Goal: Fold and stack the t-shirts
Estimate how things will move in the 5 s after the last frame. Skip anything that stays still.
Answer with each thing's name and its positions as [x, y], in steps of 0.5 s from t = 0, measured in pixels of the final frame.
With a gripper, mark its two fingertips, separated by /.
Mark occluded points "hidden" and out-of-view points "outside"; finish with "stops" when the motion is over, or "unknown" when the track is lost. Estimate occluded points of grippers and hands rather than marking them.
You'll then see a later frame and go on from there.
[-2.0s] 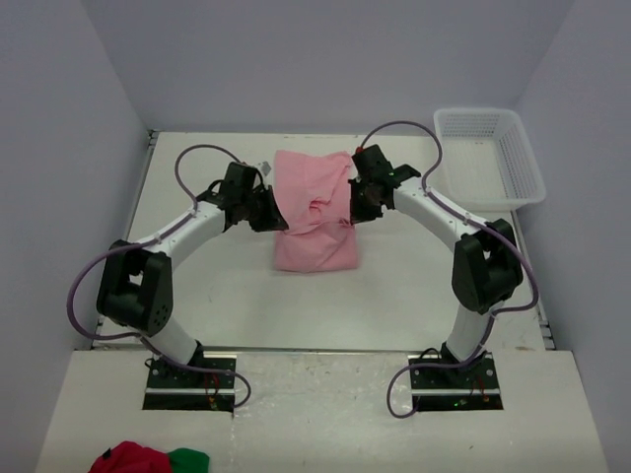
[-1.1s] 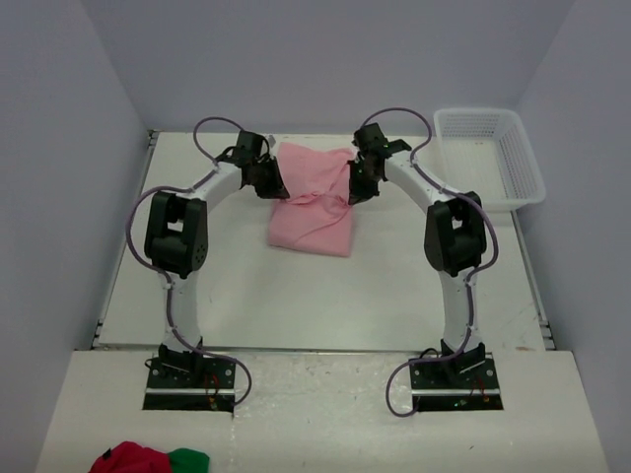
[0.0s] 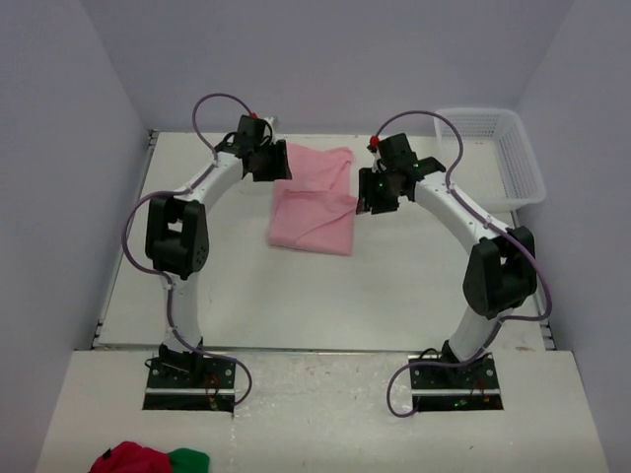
pink t-shirt: [313, 201] [313, 201] [313, 201] [313, 201] [311, 200] [308, 196] [306, 195] [303, 193] [300, 191] stops
robot's left gripper: [276, 179]/[292, 177] [278, 188]/[292, 188] [281, 196]/[292, 196] [288, 199]/[288, 199] [286, 179]/[286, 179] [280, 190]/[280, 190] [279, 180]/[279, 180] [278, 175]/[278, 175] [276, 173]/[276, 173] [267, 179]/[267, 179] [261, 185]/[268, 184]
robot's right gripper: [358, 211]/[370, 211] [358, 221]/[370, 220] [359, 226]/[371, 226] [359, 227]/[371, 226] [358, 226]/[370, 225] [356, 231]/[367, 230] [340, 223]/[340, 223] [325, 203]/[325, 203] [317, 227]/[317, 227] [316, 235]/[316, 235] [315, 243]/[315, 243]

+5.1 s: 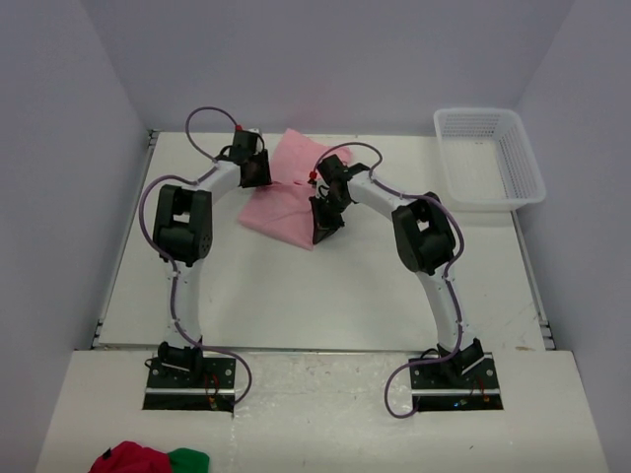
pink t-shirt: [296, 189] [296, 189] [296, 189] [296, 189] [299, 190] [314, 222] [321, 242] [322, 244] [319, 242] [315, 239] [314, 238]
robot's left gripper: [258, 184]/[270, 183] [235, 175]/[265, 169] [262, 171]/[262, 171] [289, 204]/[289, 204] [293, 217]/[293, 217] [327, 262]/[327, 262] [327, 266]/[327, 266] [337, 245]/[337, 245] [314, 244]/[314, 244] [305, 241]/[305, 241] [295, 236]/[295, 236]
robot's right gripper: [314, 243]/[314, 243] [313, 244]/[313, 244] [322, 234]/[322, 234] [344, 215]/[344, 215] [349, 227]/[349, 227] [355, 240]/[355, 240] [356, 253]/[356, 253] [345, 243]/[345, 243] [350, 246]/[350, 246] [352, 244]/[352, 244] [357, 226]/[357, 226]

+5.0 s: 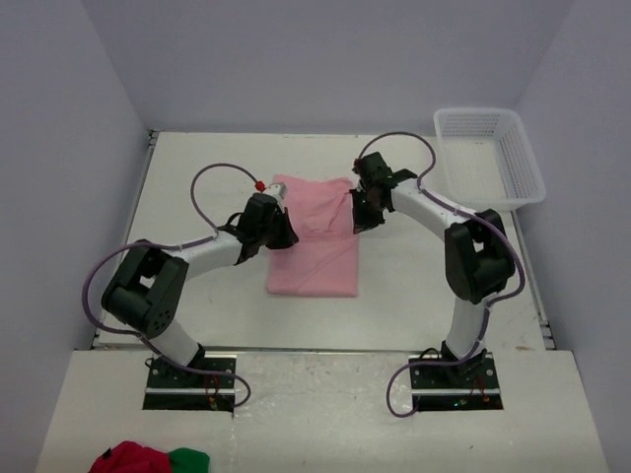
robot's left gripper: [297, 239]/[297, 239] [276, 236]/[288, 235] [271, 292]/[280, 289] [267, 291]/[278, 288] [263, 286]/[275, 282] [266, 287]/[280, 283] [270, 286]/[283, 282] [269, 291]/[279, 288] [277, 293]/[277, 293] stops
robot's right gripper: [355, 231]/[355, 231] [357, 247]/[377, 248] [356, 282]/[369, 284] [355, 285]/[367, 288] [355, 285]/[367, 288] [355, 283]/[368, 286] [355, 284]/[368, 287] [356, 287]/[370, 291] [356, 287]/[370, 291] [354, 286]/[366, 290] [347, 291]/[353, 293]

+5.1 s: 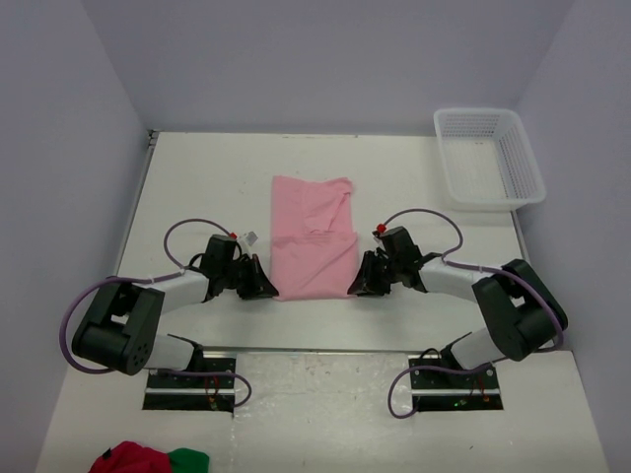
pink t-shirt: [314, 239] [311, 246] [310, 255] [311, 258] [308, 233] [306, 210] [300, 204] [301, 205] [303, 208] [307, 224] [311, 249]
robot's left gripper: [277, 293]/[277, 293] [274, 299]/[274, 299] [272, 310]/[272, 310] [272, 282]/[272, 282] [281, 231]/[281, 231] [266, 205]/[266, 205] [265, 186]/[265, 186] [261, 197]/[277, 193] [264, 195]/[281, 191] [286, 230]/[288, 230] [285, 270]/[287, 270]
robot's right gripper: [349, 292]/[351, 293] [348, 299]/[348, 299] [347, 306]/[347, 306] [353, 299]/[353, 299] [346, 235]/[346, 235] [334, 176]/[344, 177] [344, 188]/[354, 189] [321, 195]/[321, 195] [319, 213]/[319, 213] [326, 243]/[326, 243] [329, 269]/[329, 269]

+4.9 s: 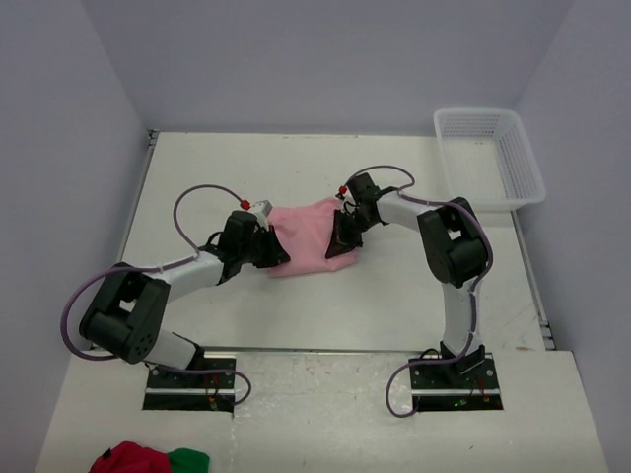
pink t-shirt: [310, 239] [312, 268] [312, 287] [314, 288] [315, 290] [317, 291] [317, 291] [317, 291] [317, 291] [312, 286] [310, 282]
robot's left gripper: [288, 258]/[289, 258] [283, 285]/[285, 285] [284, 309]/[284, 309] [286, 274]/[296, 274] [273, 263]/[283, 262] [274, 263]/[283, 262] [275, 263]/[284, 263] [273, 265]/[288, 264] [280, 270]/[288, 269] [282, 260]/[282, 260] [271, 266]/[271, 266]
robot's right gripper: [327, 257]/[327, 257] [331, 291]/[331, 291] [333, 311]/[333, 311] [335, 284]/[354, 283] [352, 276]/[368, 276] [351, 274]/[360, 274] [349, 269]/[357, 270] [353, 271]/[353, 271] [353, 271]/[353, 271] [355, 270]/[355, 270] [349, 272]/[349, 272]

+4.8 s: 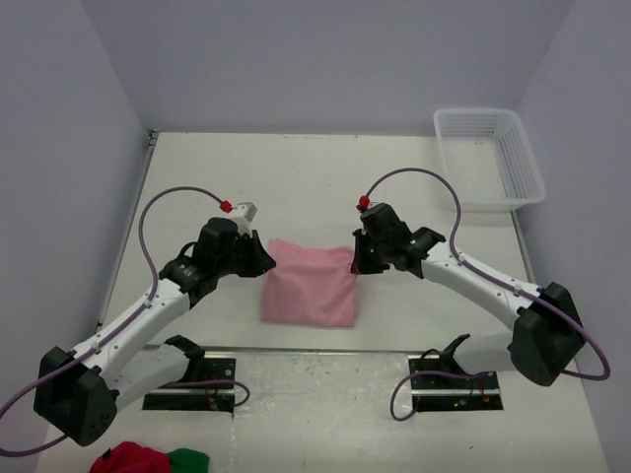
pink t-shirt: [311, 284] [310, 281] [308, 278] [308, 277] [308, 272] [309, 266] [309, 255] [309, 241] [309, 222] [311, 217] [312, 217]
robot's left gripper: [275, 263]/[275, 263] [268, 265]/[268, 265] [266, 257]/[266, 257] [266, 254]/[266, 254] [269, 242]/[269, 242] [271, 235]/[271, 235] [271, 228]/[271, 228] [276, 207]/[276, 207] [291, 182]/[293, 182] [297, 175]/[300, 175] [279, 173]/[304, 174]
robot's right gripper: [352, 269]/[352, 269] [347, 268]/[347, 268] [350, 267]/[350, 267] [345, 257]/[345, 257] [351, 244]/[351, 244] [353, 238]/[353, 238] [352, 234]/[352, 234] [348, 209]/[348, 209] [349, 205]/[349, 205] [355, 207]/[355, 207] [356, 210]/[356, 210]

